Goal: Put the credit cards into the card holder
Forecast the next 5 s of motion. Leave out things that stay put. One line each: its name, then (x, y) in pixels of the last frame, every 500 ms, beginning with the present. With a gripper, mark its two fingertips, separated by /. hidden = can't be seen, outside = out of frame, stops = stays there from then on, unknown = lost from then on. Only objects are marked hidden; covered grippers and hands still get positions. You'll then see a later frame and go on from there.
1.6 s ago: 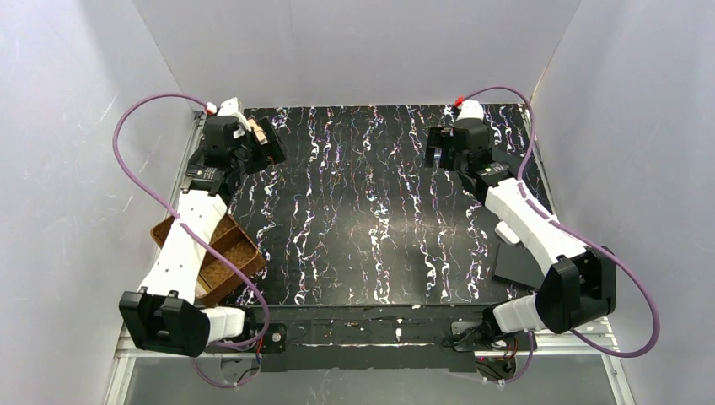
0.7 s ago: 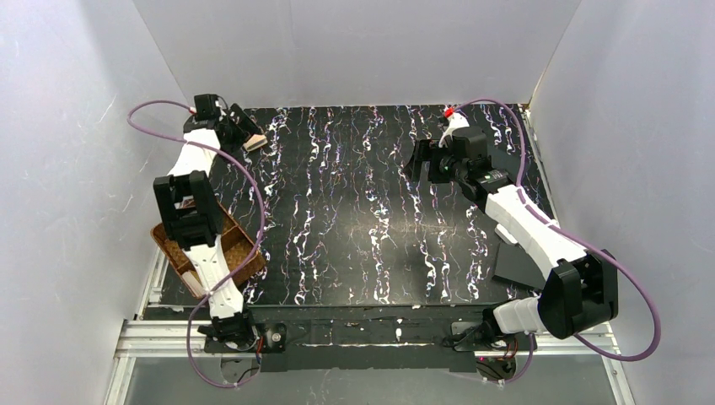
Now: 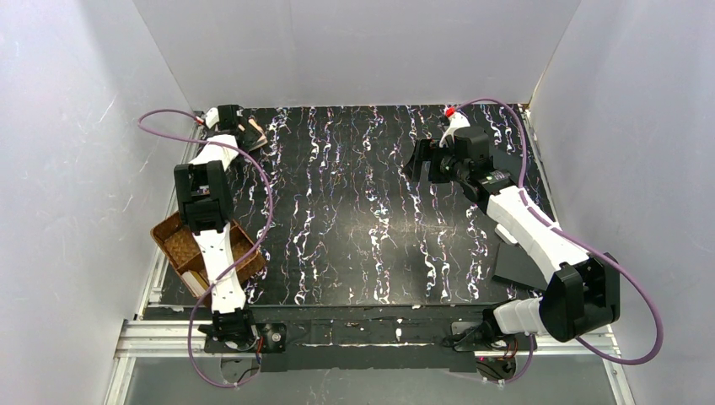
tan card holder: (254, 134) (255, 132) (261, 134) (307, 172) (361, 242) stops
robot's left gripper: (236, 158)/(253, 141) (242, 150)/(251, 137) (252, 140)/(253, 139) (320, 192)/(321, 191) (338, 254)/(352, 248) (351, 232)/(355, 231) (358, 248)/(358, 248) stops
robot's right gripper: (404, 168)/(433, 167) (404, 169)/(432, 168) (403, 171)/(431, 170) (387, 196)/(414, 193) (381, 237)/(399, 236) (376, 244)/(380, 244) (359, 231)/(376, 227) (365, 238)/(384, 234) (375, 235)/(384, 233) (386, 240)/(408, 238) (371, 235)/(390, 234)

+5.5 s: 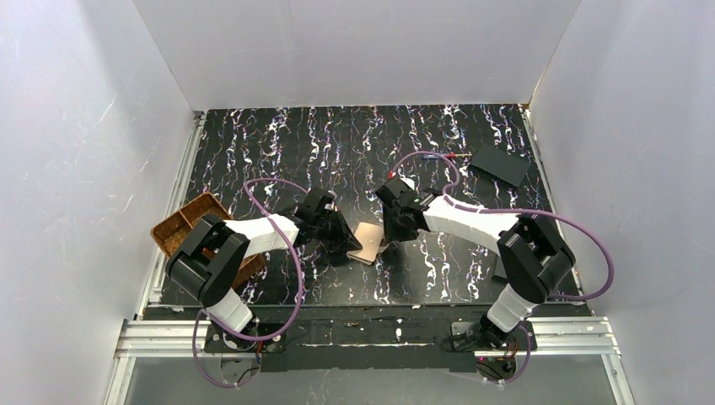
tan card holder: (365, 244) (364, 244) (368, 242) (378, 239) (378, 239) (376, 239) (375, 238) (378, 238) (380, 240) (377, 237) (372, 235)
robot's left gripper: (359, 248)/(359, 248) (357, 249)/(357, 249) (356, 249)/(358, 248) (347, 251)/(366, 249) (350, 236)/(372, 237) (353, 244)/(376, 248) (351, 242)/(372, 246) (352, 243)/(369, 246) (345, 238)/(368, 241) (363, 224)/(381, 225) (368, 232)/(386, 233)
robot's right gripper: (388, 239)/(400, 239) (383, 248)/(395, 250) (387, 253)/(387, 253) (391, 244)/(391, 244) (391, 245)/(391, 245) (390, 244)/(390, 244) (391, 244)/(391, 244) (399, 254)/(400, 254) (405, 256)/(405, 256) (397, 248)/(398, 248) (393, 239)/(393, 239)

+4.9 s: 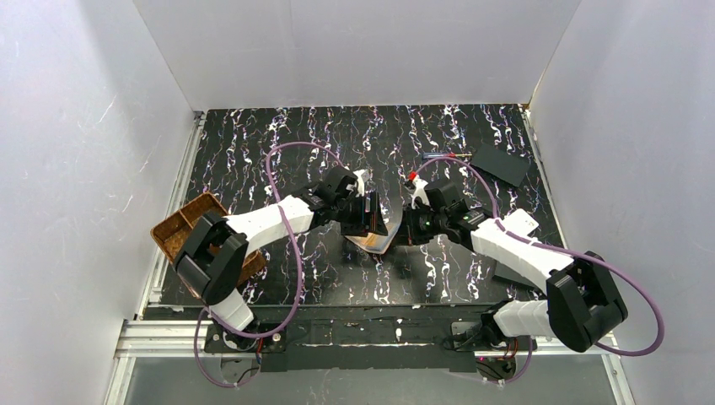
robot's left gripper: (368, 234)/(385, 234) (367, 228)/(384, 230) (365, 237)/(382, 239) (362, 239)/(381, 242) (353, 236)/(369, 237) (340, 228)/(358, 229) (375, 224)/(387, 223) (371, 230)/(383, 228) (347, 213)/(367, 210) (236, 247)/(272, 236) (192, 277)/(224, 254)
robot's right gripper: (394, 241)/(394, 241) (390, 235)/(391, 235) (390, 234)/(390, 233) (390, 233)/(391, 233) (400, 237)/(400, 237) (407, 244)/(409, 244) (400, 231)/(412, 229) (401, 240)/(404, 240) (396, 225)/(411, 221) (349, 229)/(368, 220) (340, 232)/(359, 222)

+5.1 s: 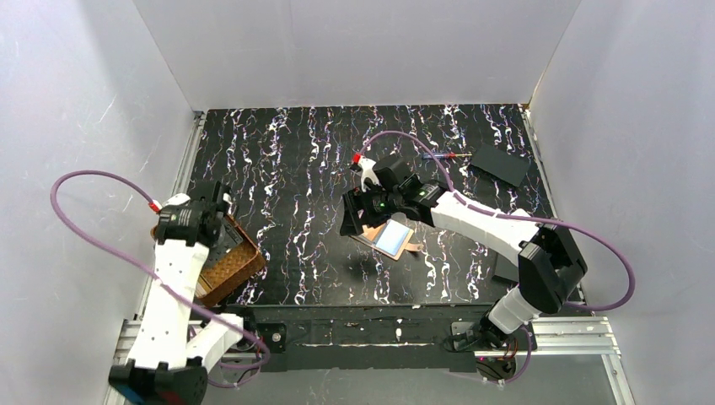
tan card holder: (381, 235) (381, 235) (381, 235) (381, 235) (381, 232) (382, 226) (385, 216) (384, 218) (385, 212) (387, 204) (388, 202)
brown wicker basket: (209, 248) (209, 248) (211, 247) (213, 245) (218, 235) (224, 217) (233, 205) stops
stack of credit cards: (194, 284) hidden hidden hidden (211, 276) hidden (222, 235) stops
robot's left gripper: (193, 276)/(225, 253) (219, 258)/(247, 237) (241, 246)/(259, 228) (248, 241)/(255, 234) (255, 232)/(257, 230) (262, 213)/(263, 212) (271, 200)/(271, 199) (272, 194)/(282, 187) (242, 199)/(271, 184) (223, 233)/(250, 218) (214, 245)/(242, 228)
robot's right gripper: (340, 232)/(359, 222) (343, 232)/(362, 220) (347, 233)/(367, 221) (351, 236)/(370, 223) (353, 239)/(372, 229) (367, 235)/(390, 230) (370, 208)/(393, 202) (371, 209)/(396, 199) (373, 231)/(398, 215) (390, 217)/(417, 205) (385, 218)/(412, 206)

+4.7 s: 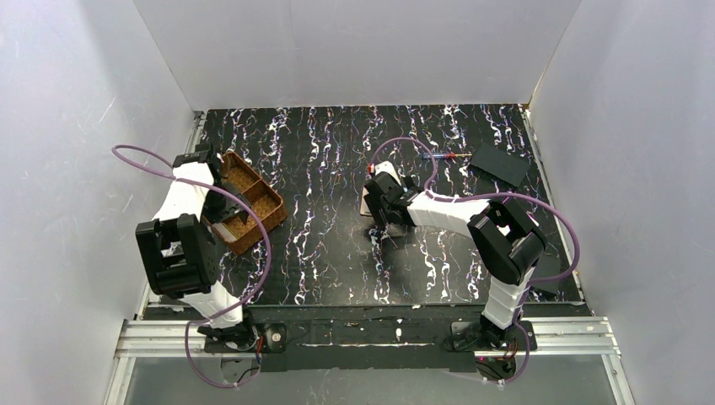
robot's left gripper: (214, 243)/(243, 227) (211, 244)/(238, 229) (209, 242)/(231, 231) (213, 242)/(226, 236) (205, 243)/(228, 234) (213, 221)/(226, 214) (220, 228)/(233, 223) (216, 231)/(235, 227) (221, 234)/(233, 232) stops
robot's right gripper: (386, 218)/(413, 206) (382, 219)/(410, 207) (380, 220)/(407, 208) (378, 221)/(405, 208) (377, 221)/(404, 209) stops

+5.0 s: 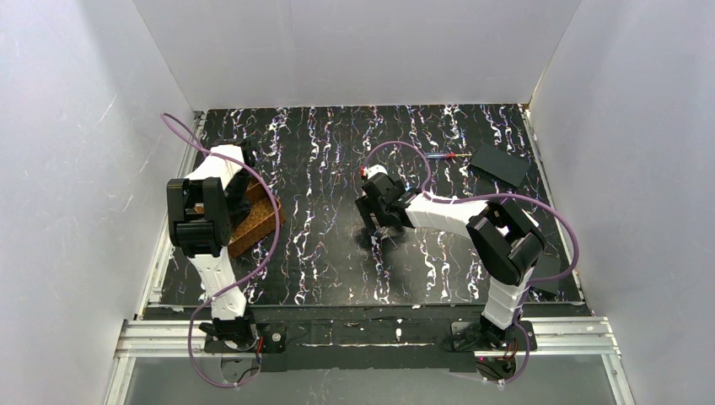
brown wicker basket: (235, 204) (235, 204) (235, 204) (235, 204) (235, 204) (235, 204) (235, 204) (235, 204) (237, 202) (241, 200) (272, 197)
stack of credit cards: hidden hidden hidden (237, 229) (238, 228) (239, 227) (244, 223) (245, 222) (248, 220) (253, 216) (281, 215)
robot's left gripper: (223, 232)/(231, 230) (223, 230)/(230, 230) (225, 229)/(231, 228) (223, 229)/(235, 227) (219, 234)/(228, 233) (223, 233)/(225, 232) (231, 229)/(233, 229) (203, 224)/(225, 215) (221, 249)/(228, 242) (248, 239)/(249, 238) (277, 230)/(278, 230)
robot's right gripper: (373, 224)/(400, 211) (373, 224)/(399, 211) (372, 224)/(399, 212) (371, 225)/(398, 212) (371, 226)/(397, 213) (371, 226)/(397, 213) (371, 226)/(397, 213) (368, 228)/(394, 215) (366, 236)/(391, 221) (357, 231)/(382, 217) (336, 220)/(362, 211)

